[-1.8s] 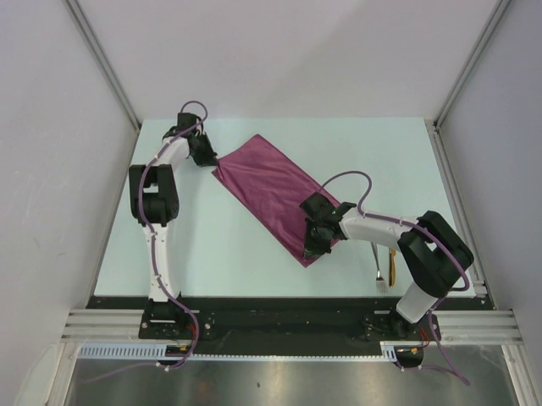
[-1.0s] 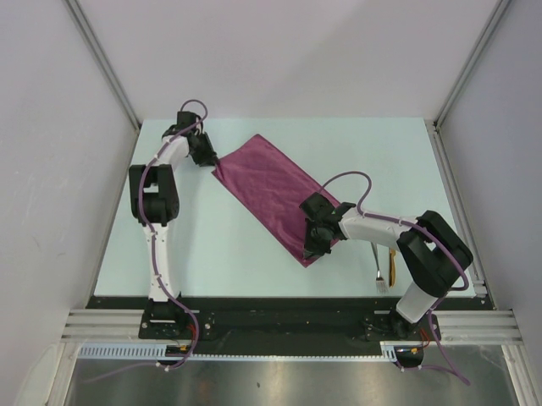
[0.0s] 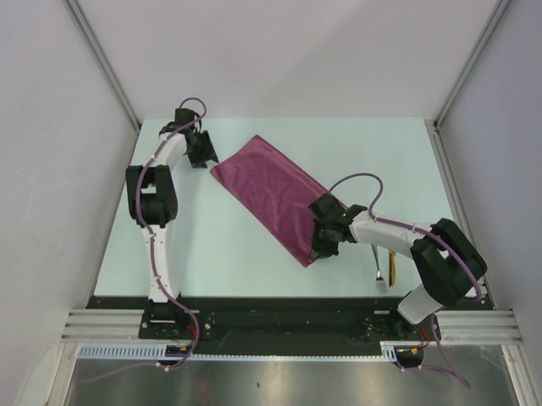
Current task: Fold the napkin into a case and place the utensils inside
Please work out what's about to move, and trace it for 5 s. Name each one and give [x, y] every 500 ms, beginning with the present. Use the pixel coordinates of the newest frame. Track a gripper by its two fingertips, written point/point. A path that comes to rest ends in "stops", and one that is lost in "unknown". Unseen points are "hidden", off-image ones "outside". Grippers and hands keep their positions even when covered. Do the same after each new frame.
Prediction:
maroon cloth napkin: [285, 200] [285, 200] [285, 200] [285, 200] [285, 200] [284, 200] [283, 199] [284, 200] [286, 206] [302, 236] [305, 238]
robot's left gripper: [208, 167]/[218, 162] [212, 172]/[221, 167] [287, 211]/[301, 219] [300, 249]/[309, 265] [303, 256]/[311, 272] [306, 255]/[306, 256] [306, 255]/[306, 255] [309, 253]/[309, 253] [314, 264]/[314, 264] [347, 296]/[347, 296] [337, 280]/[337, 280]
robot's right gripper: [312, 257]/[312, 257] [310, 251]/[324, 256] [360, 218]/[378, 230] [368, 212]/[384, 225] [365, 217]/[381, 230] [349, 225]/[365, 238] [335, 234]/[347, 250] [331, 230]/[339, 243] [346, 233]/[346, 233] [373, 247]/[373, 247] [369, 236]/[369, 236]

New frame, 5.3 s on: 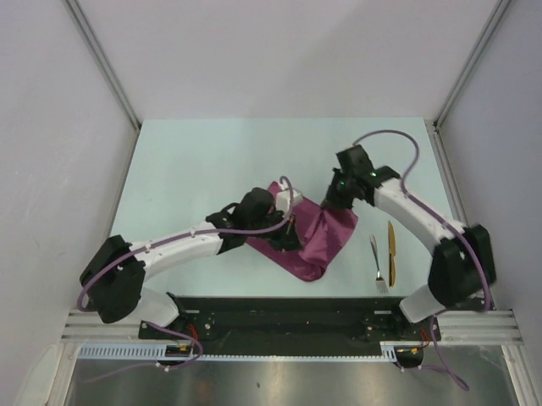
maroon cloth napkin: [300, 232] [291, 228] [287, 226] [286, 225] [285, 225] [284, 224] [283, 223] [282, 222] [281, 222] [281, 219] [294, 200]
robot's left gripper: [303, 247]/[303, 247] [266, 231]/[266, 231] [253, 228]/[253, 228] [245, 228]/[245, 228] [240, 229]/[240, 229] [227, 232]/[239, 231] [237, 219]/[252, 219] [241, 219]/[241, 219] [221, 210]/[239, 213] [218, 196]/[237, 198] [240, 210]/[255, 209]
robot's right gripper: [323, 205]/[323, 205] [287, 191]/[287, 191] [279, 192]/[279, 192] [274, 194]/[274, 194] [270, 195]/[270, 195] [262, 185]/[273, 188] [284, 192]/[301, 195] [307, 229]/[324, 232] [322, 219]/[334, 226] [324, 218]/[324, 218] [325, 165]/[329, 167]

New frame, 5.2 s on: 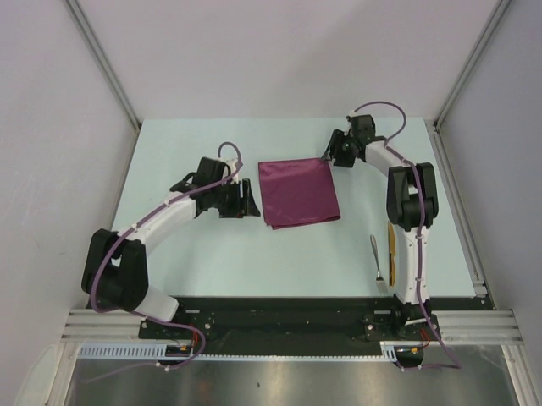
maroon cloth napkin: [299, 193] [299, 193] [306, 190] [307, 181] [307, 181] [304, 187] [296, 198] [290, 204] stops
robot's left gripper: [244, 215]/[259, 214] [247, 213]/[262, 211] [248, 208]/[263, 205] [261, 175]/[274, 169] [263, 158]/[280, 153] [270, 179]/[276, 177] [261, 223]/[262, 222] [248, 231]/[263, 223] [254, 233]/[271, 228] [257, 234]/[263, 232] [253, 233]/[259, 231]
robot's right gripper: [324, 160]/[335, 164] [323, 202]/[339, 206] [345, 200]/[345, 200] [342, 173]/[357, 178] [330, 200]/[346, 209] [326, 206]/[341, 215] [327, 218]/[342, 226] [327, 226]/[334, 229] [331, 227]/[332, 227] [328, 228]/[328, 228] [323, 227]/[323, 227]

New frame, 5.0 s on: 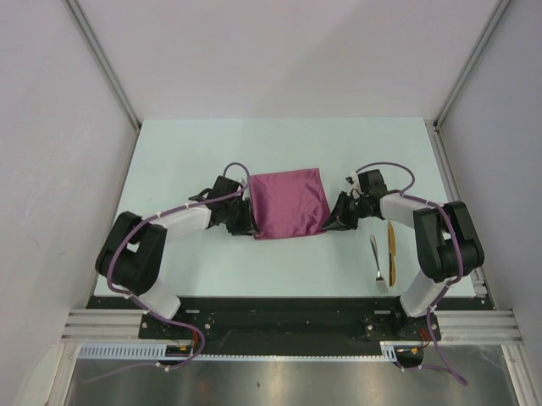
maroon cloth napkin: [290, 204] [290, 204] [290, 204] [288, 207] [288, 204] [288, 202] [290, 197] [288, 182] [285, 175] [285, 184] [286, 193]
robot's left gripper: [253, 233]/[258, 231] [248, 235]/[264, 231] [255, 235]/[260, 234] [250, 240]/[254, 239] [253, 239]/[256, 238] [260, 222]/[260, 222] [260, 181]/[260, 181] [255, 137]/[255, 137] [252, 114]/[252, 114] [255, 142]/[255, 142] [276, 191]/[276, 191]
robot's right gripper: [323, 227]/[323, 228] [326, 228]/[331, 230] [326, 228]/[332, 232] [321, 228]/[326, 232] [320, 231]/[323, 233] [321, 215]/[321, 215] [320, 167]/[320, 167] [309, 126]/[309, 126] [299, 105]/[299, 105] [304, 136]/[304, 136] [322, 170]/[322, 170]

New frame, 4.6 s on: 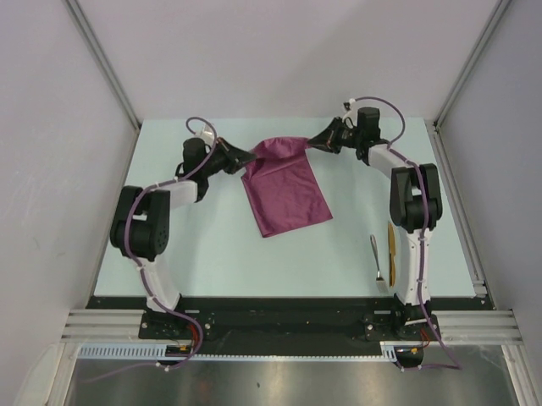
maroon cloth napkin: [285, 187] [287, 195] stops
robot's left gripper: [257, 155]/[257, 155] [275, 201]/[275, 201] [269, 220]/[269, 220] [264, 228]/[264, 228] [259, 235]/[266, 230] [248, 209]/[258, 203] [254, 209]/[258, 207] [276, 214]/[279, 213] [270, 236]/[271, 235] [268, 240]/[270, 240] [272, 208]/[273, 207]
robot's right gripper: [308, 143]/[308, 143] [321, 181]/[321, 181] [323, 202]/[323, 202] [325, 209]/[325, 209] [326, 213]/[329, 215] [325, 207]/[335, 210] [327, 215]/[335, 218] [329, 218]/[334, 220] [313, 205]/[315, 206] [321, 206]/[323, 207] [298, 170]/[302, 173]

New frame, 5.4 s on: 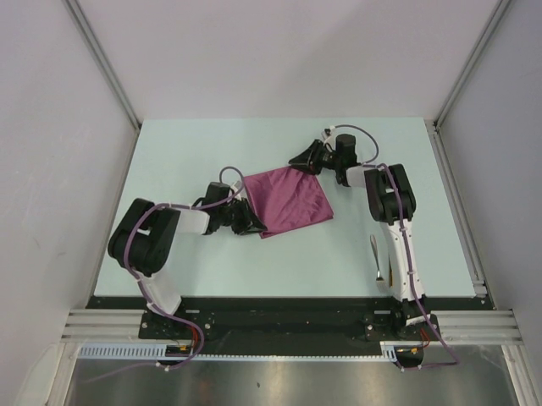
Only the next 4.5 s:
robot's left gripper: [265, 229]/[266, 228] [258, 198]/[260, 196] [259, 183]/[260, 182] [256, 186]/[256, 186] [257, 183]/[257, 183] [257, 184]/[257, 184] [255, 183]/[255, 183] [250, 176]/[257, 171] [258, 214]/[266, 213] [257, 220]/[263, 219]
robot's right gripper: [290, 162]/[293, 166] [287, 154]/[291, 158] [258, 190]/[258, 190] [249, 211]/[249, 211] [248, 217]/[248, 217] [247, 230]/[247, 230] [264, 244]/[264, 244] [304, 217]/[314, 222] [328, 224]/[335, 228] [328, 220]/[329, 220]

